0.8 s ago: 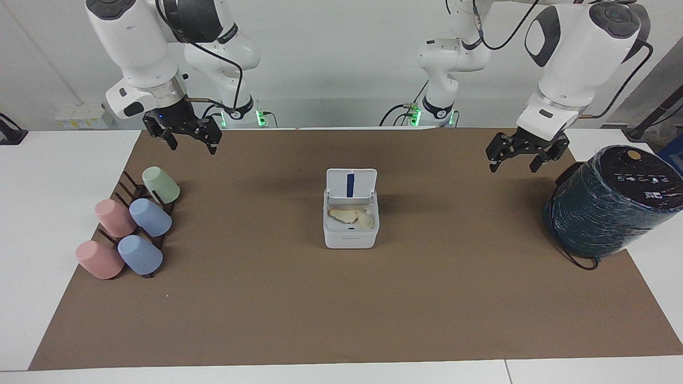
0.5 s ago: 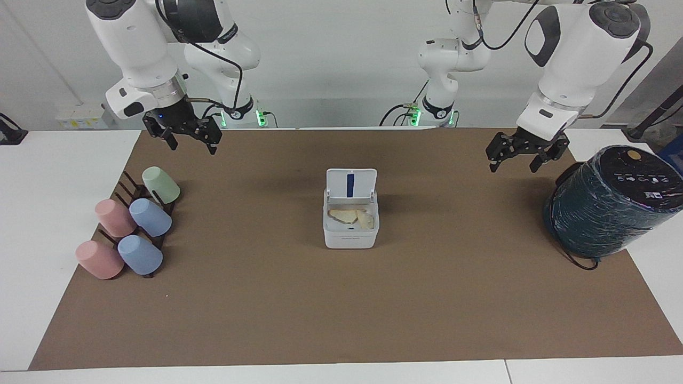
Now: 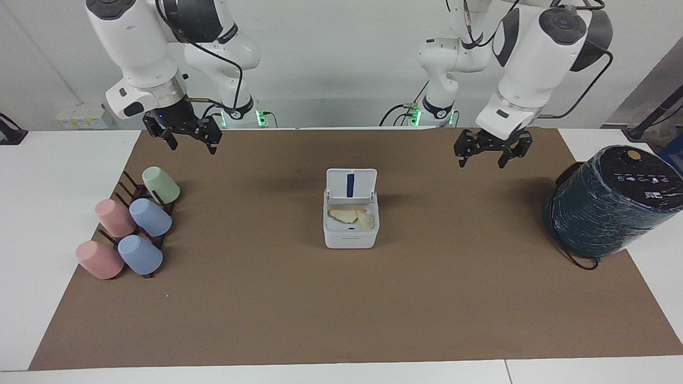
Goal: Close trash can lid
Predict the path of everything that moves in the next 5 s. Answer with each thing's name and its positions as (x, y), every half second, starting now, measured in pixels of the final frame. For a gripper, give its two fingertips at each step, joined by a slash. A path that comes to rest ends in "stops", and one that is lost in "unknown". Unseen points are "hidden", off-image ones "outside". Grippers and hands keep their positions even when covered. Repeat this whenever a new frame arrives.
white trash can lid: (351, 183) (351, 183) (351, 183) (351, 183) (351, 186) (351, 192) (351, 197) (351, 201) (351, 206) stops
right gripper: (461, 166)/(501, 167) (405, 153)/(430, 153) (371, 148)/(383, 148) (364, 158)/(368, 158) (357, 172)/(362, 172) (358, 190)/(362, 190) (359, 202)/(363, 202) (358, 208)/(362, 208) (356, 216)/(360, 217) (354, 221)/(358, 222) (353, 222)/(357, 223)

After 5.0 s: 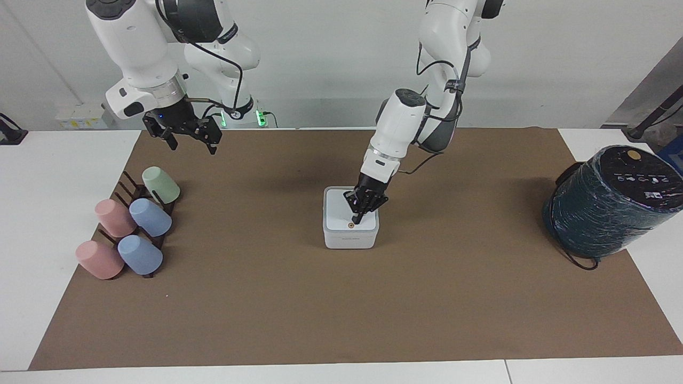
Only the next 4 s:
right gripper: (353, 222)/(357, 223) (354, 224)/(358, 225) (390, 221)/(395, 221) (432, 217)/(437, 217) (491, 205)/(495, 206) (511, 182)/(517, 184) (506, 168)/(524, 168) (502, 164)/(533, 164) (505, 163)/(543, 163)

